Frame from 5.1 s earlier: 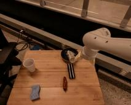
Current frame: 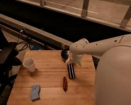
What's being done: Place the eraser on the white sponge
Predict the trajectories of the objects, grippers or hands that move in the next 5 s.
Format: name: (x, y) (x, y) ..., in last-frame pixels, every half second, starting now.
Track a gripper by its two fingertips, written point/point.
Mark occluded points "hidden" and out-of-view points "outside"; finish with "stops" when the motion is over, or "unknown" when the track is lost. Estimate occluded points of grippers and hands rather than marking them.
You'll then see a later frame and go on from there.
robot's right gripper: (67, 64)/(81, 66) (66, 64)/(80, 66) (66, 65)/(80, 66) (66, 65)/(79, 66) (65, 65)/(78, 67) (65, 65)/(78, 67) (64, 65)/(77, 66) (65, 65)/(77, 66) (67, 67)/(79, 68) (67, 67)/(78, 69) (68, 68)/(77, 69)

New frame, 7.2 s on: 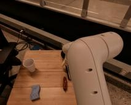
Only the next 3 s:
robot's right gripper: (63, 67)/(75, 68) (65, 68)/(77, 70) (64, 68)/(76, 72) (65, 68)/(76, 72) (68, 69)/(73, 71) (69, 68)/(70, 69) (68, 67)/(71, 68)

